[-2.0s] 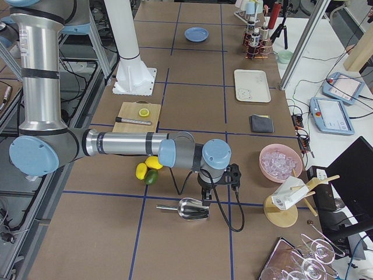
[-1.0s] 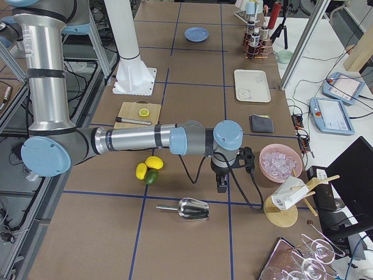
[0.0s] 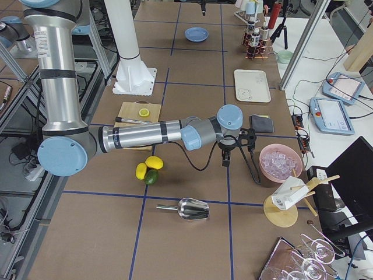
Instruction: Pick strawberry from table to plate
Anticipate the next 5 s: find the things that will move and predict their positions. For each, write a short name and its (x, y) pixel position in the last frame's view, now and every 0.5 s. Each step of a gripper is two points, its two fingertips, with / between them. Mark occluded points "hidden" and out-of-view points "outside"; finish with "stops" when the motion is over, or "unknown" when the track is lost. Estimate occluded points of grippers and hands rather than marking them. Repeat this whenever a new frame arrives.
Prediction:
blue plate: (196, 34) (196, 34) (196, 34) (196, 34) (196, 34) (196, 35) (196, 35) (206, 28) (214, 43) (208, 65) (200, 76)
robot's left gripper: (203, 14)/(202, 17) (198, 19)/(198, 22) (195, 25)/(196, 29) (195, 28)/(195, 31) (194, 30)/(194, 32) (194, 31)/(194, 32) (194, 30)/(194, 30) (202, 23)/(202, 23) (208, 39)/(209, 39) (200, 60)/(201, 60) (193, 70)/(193, 70)
robot's right gripper: (226, 144)/(225, 163) (225, 142)/(225, 160) (225, 142)/(224, 160) (225, 142)/(224, 160) (225, 142)/(224, 160) (225, 140)/(224, 159) (224, 141)/(223, 159) (222, 141)/(222, 158) (219, 134)/(219, 150) (210, 131)/(209, 146) (202, 132)/(202, 147)

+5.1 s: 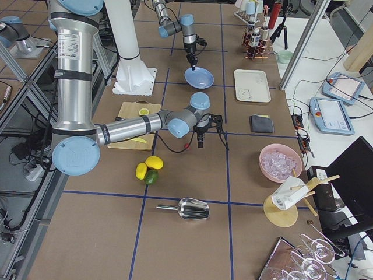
blue plate: (199, 78) (196, 80) (194, 83) stops
red strawberry: (187, 146) (187, 146) (187, 146) (187, 146) (187, 146) (187, 145) (189, 139) (190, 132) (199, 102) (198, 87) (196, 81)
robot's left gripper: (192, 71)/(192, 71) (186, 74)/(187, 75) (190, 65)/(194, 68) (198, 57)/(202, 61) (200, 56)/(204, 59) (200, 56)/(204, 59) (201, 55)/(205, 59) (206, 50)/(210, 53) (214, 38)/(216, 42) (219, 26)/(219, 32) (221, 17)/(220, 23)
robot's right gripper: (201, 133)/(201, 147) (198, 133)/(197, 147) (195, 133)/(195, 147) (192, 136)/(192, 149) (188, 139)/(187, 152) (188, 143)/(187, 150) (188, 143)/(188, 148) (191, 132)/(191, 137) (200, 101)/(201, 105) (199, 79)/(199, 82) (195, 80)/(195, 83)

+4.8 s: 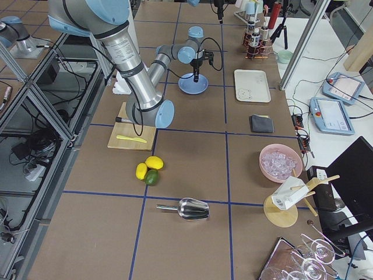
robot's left gripper: (220, 19)/(219, 25) (221, 14)/(220, 20) (221, 10)/(220, 16) (220, 7)/(218, 14) (218, 6)/(216, 13) (216, 6)/(214, 12) (213, 5)/(211, 11) outside/(209, 4) outside/(209, 1) stops
robot's right gripper: (196, 79)/(196, 82) (195, 81)/(196, 84) (195, 81)/(195, 84) (195, 81)/(196, 84) (195, 76)/(195, 83) (200, 69)/(200, 78) (213, 81)/(215, 91) (220, 108)/(226, 121) (215, 143)/(221, 161) (210, 159)/(214, 179) (206, 173)/(209, 194)

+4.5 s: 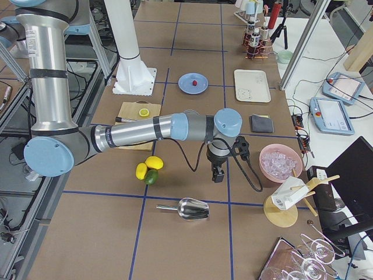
robot's right gripper: (210, 160)/(214, 180) (205, 174)/(209, 195) (205, 177)/(208, 198) (205, 177)/(208, 198) (205, 177)/(208, 199) (206, 178)/(209, 199) (206, 177)/(209, 199) (207, 177)/(209, 198) (208, 177)/(208, 198) stops

